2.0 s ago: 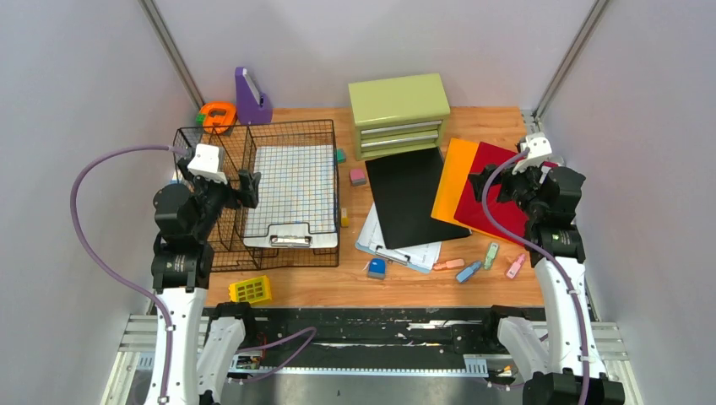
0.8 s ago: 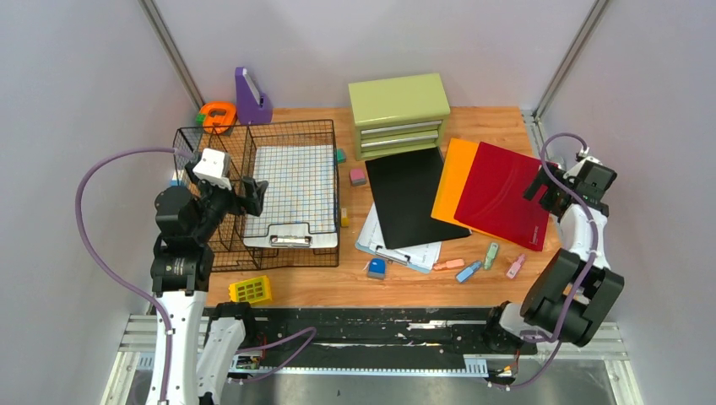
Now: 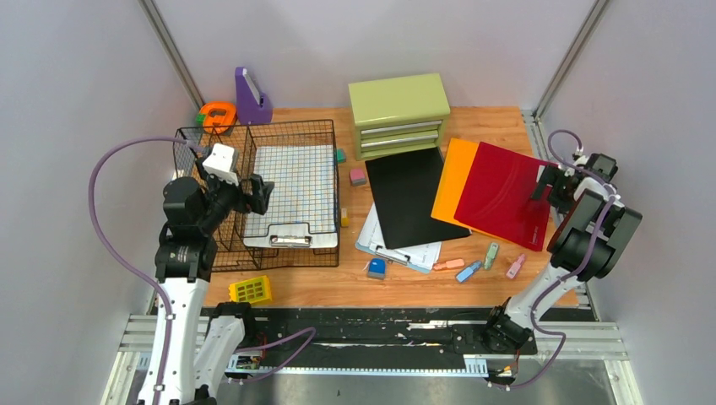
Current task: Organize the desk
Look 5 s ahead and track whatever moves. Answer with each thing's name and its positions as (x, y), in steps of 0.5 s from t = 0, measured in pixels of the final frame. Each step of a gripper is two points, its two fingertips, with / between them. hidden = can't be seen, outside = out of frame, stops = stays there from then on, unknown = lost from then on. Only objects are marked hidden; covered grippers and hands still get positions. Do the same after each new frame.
red folder: (506, 195) (505, 195) (503, 195) (503, 186) (503, 162) (474, 156) (438, 181) (401, 206) (394, 183) (389, 156) (378, 147)
robot's left gripper: (238, 172)/(272, 182) (240, 172)/(273, 182) (240, 173)/(273, 182) (240, 172)/(272, 182) (240, 152)/(273, 167) (290, 123)/(314, 143) (352, 108)/(364, 149) (378, 134)/(377, 178) (397, 180)/(397, 180) (386, 149)/(386, 149) (339, 131)/(339, 131)
robot's right gripper: (531, 198)/(558, 210) (529, 183)/(553, 194) (529, 180)/(543, 186) (539, 165)/(540, 165) (544, 128)/(545, 128) (500, 105)/(501, 105) (451, 134)/(452, 133) (412, 176)/(412, 175) (416, 176)/(416, 175) (443, 170)/(470, 139) (454, 161)/(485, 135)

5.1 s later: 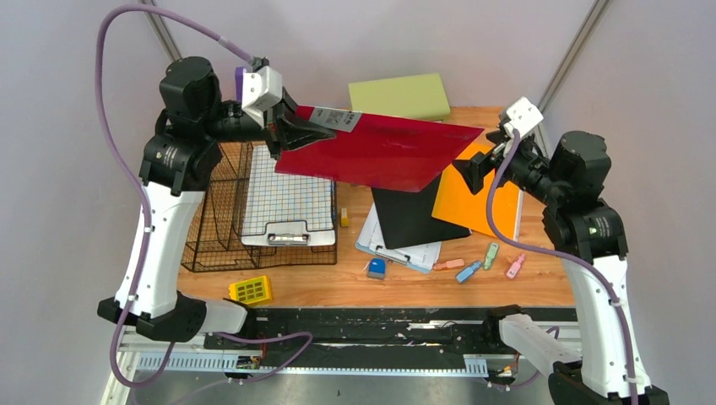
red folder: (376, 149) (379, 160) (384, 158) (421, 108) (439, 130) (442, 170) (440, 173) (429, 156) (402, 130) (236, 47) (152, 73)
robot's left gripper: (336, 131)/(336, 131) (336, 138)/(336, 138) (336, 131)/(336, 135) (307, 100)/(321, 141) (353, 108)/(362, 156) (415, 133)/(408, 178) (422, 157)/(415, 185) (422, 178)/(422, 180) (404, 113)/(405, 117) (217, 26)/(222, 27) (141, 89)/(147, 88)
robot's right gripper: (454, 161)/(484, 135) (432, 186)/(446, 158) (433, 181)/(433, 180) (468, 142)/(469, 141) (483, 163)/(484, 162) (470, 195)/(471, 194) (470, 199)/(470, 198) (470, 200)/(472, 197) (480, 147)/(518, 123) (462, 132)/(500, 112) (429, 154)/(456, 135)

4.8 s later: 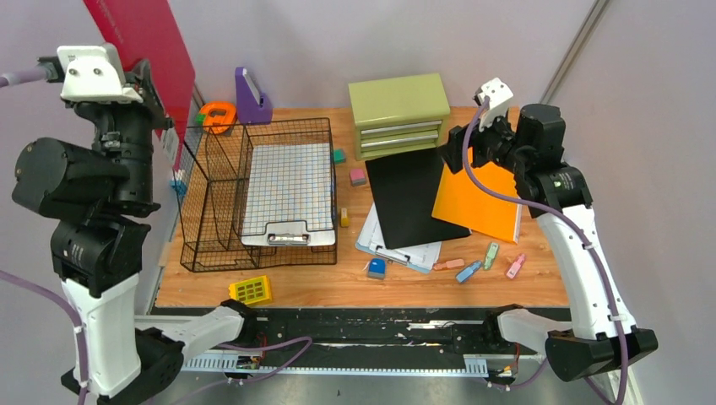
red folder: (149, 63) (155, 84) (173, 92) (183, 115) (193, 138) (193, 149) (201, 148) (206, 139) (196, 146) (190, 153) (189, 157)
robot's left gripper: (142, 55)/(148, 55) (154, 114)/(159, 114) (169, 122)/(174, 122) (183, 141)/(188, 141) (192, 158)/(196, 158) (196, 171)/(200, 171) (209, 173)/(212, 173) (209, 159)/(213, 160) (192, 156)/(195, 157) (199, 160)/(203, 161) (186, 171)/(189, 172)
robot's right gripper: (437, 149)/(468, 131) (424, 160)/(449, 141) (419, 166)/(441, 147) (417, 167)/(438, 148) (413, 169)/(434, 152) (411, 184)/(426, 164) (411, 192)/(425, 173) (411, 195)/(424, 176) (410, 197)/(422, 178) (407, 199)/(419, 181) (407, 201)/(419, 184)

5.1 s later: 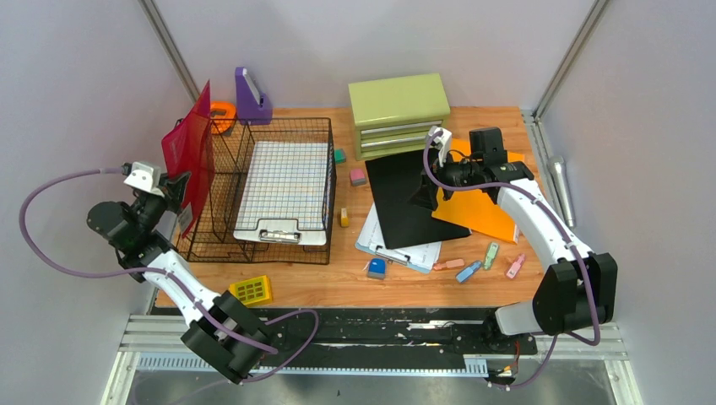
red folder: (189, 158) (187, 156) (173, 160) (164, 157) (171, 158) (171, 158) (170, 157) (177, 157) (190, 163) (198, 167) (198, 167)
robot's left gripper: (185, 170)/(189, 171) (178, 174)/(181, 174) (164, 183)/(168, 182) (157, 182)/(161, 181) (164, 179)/(168, 178) (165, 178)/(168, 177) (163, 176)/(167, 175) (173, 180)/(176, 179) (173, 193)/(202, 187) (149, 181)/(192, 179) (178, 163)/(224, 178)
robot's right gripper: (407, 201)/(419, 184) (407, 202)/(418, 185) (407, 202)/(418, 185) (406, 203)/(417, 186) (405, 204)/(416, 187) (405, 205)/(415, 188) (405, 205)/(415, 189) (406, 208)/(418, 192) (415, 205)/(431, 189) (464, 201)/(493, 195) (497, 206)/(525, 214)

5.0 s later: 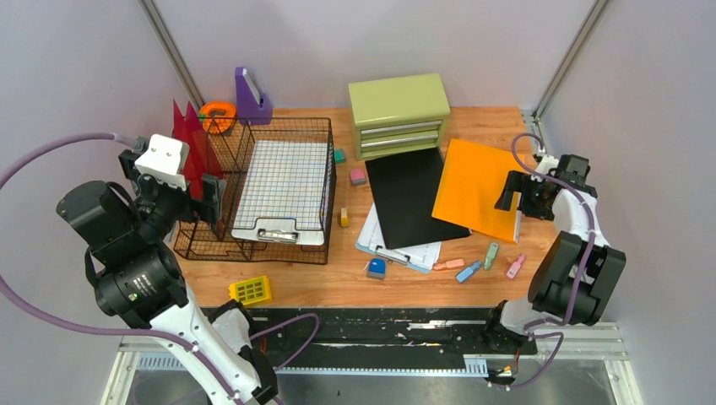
orange folder: (478, 189) (478, 189) (478, 189) (478, 189) (478, 189) (479, 189) (481, 190) (482, 189) (480, 185) (482, 184) (482, 166)
robot's left gripper: (176, 165)/(222, 179) (186, 132)/(227, 149) (290, 113)/(318, 132) (387, 141)/(410, 156) (413, 177)/(435, 186) (430, 191)/(448, 194) (442, 204)/(457, 202) (450, 202)/(461, 199) (453, 202)/(460, 201) (454, 206)/(454, 206) (455, 195)/(455, 195)
robot's right gripper: (495, 206)/(524, 213) (501, 198)/(527, 208) (502, 197)/(528, 207) (502, 199)/(528, 209) (499, 206)/(525, 216) (499, 208)/(523, 217) (499, 207)/(521, 215) (499, 207)/(520, 215) (494, 206)/(514, 214) (498, 206)/(519, 216) (529, 159)/(557, 166)

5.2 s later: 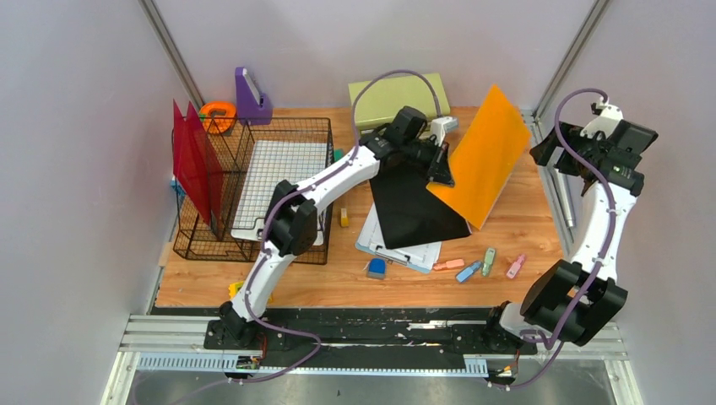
orange folder: (481, 158) (438, 112) (417, 96) (412, 102) (415, 101) (424, 95) (423, 97) (419, 101) (415, 105) (421, 88) (434, 48)
robot's left gripper: (454, 184)/(454, 184) (421, 132)/(421, 132) (400, 125)/(400, 125) (393, 124)/(393, 124) (382, 126)/(382, 126) (376, 125)/(376, 125) (375, 128)/(375, 128) (373, 135)/(373, 135) (375, 140)/(375, 140) (375, 138)/(379, 135) (354, 82)/(377, 82)
robot's right gripper: (532, 151)/(560, 158) (508, 136)/(529, 143) (453, 137)/(462, 140) (444, 139)/(445, 144) (444, 141)/(442, 144) (449, 140)/(447, 138) (452, 138)/(451, 136) (450, 119)/(450, 117) (436, 126)/(440, 124) (439, 117)/(440, 117) (442, 69)/(446, 68)

